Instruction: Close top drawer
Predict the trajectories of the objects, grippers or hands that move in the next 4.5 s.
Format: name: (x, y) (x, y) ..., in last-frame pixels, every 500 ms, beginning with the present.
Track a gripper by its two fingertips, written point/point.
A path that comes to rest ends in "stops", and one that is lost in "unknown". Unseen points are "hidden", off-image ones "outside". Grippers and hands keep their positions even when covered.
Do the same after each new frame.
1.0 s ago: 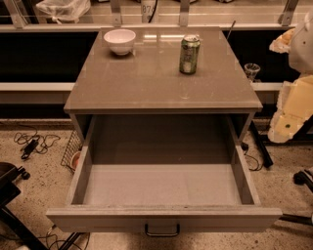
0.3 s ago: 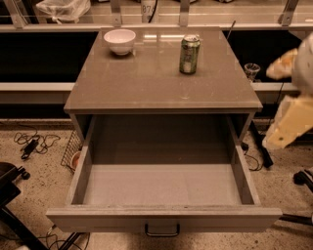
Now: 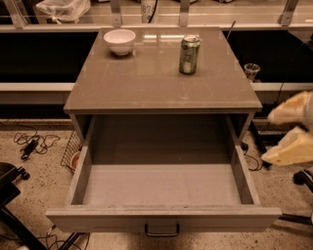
gray top drawer: (162, 170) (162, 170) (162, 170) (162, 170) (162, 170) (162, 162) (161, 150) (161, 141) (161, 131) (160, 121)
robot gripper: (268, 118)/(262, 157) (262, 173)/(259, 183) (245, 218)/(243, 226) (232, 233)/(229, 241) (224, 226)/(223, 233) (218, 211)/(217, 217) (217, 197)/(216, 203) (211, 181)/(210, 186) (205, 165)/(204, 169) (202, 159)/(202, 163)

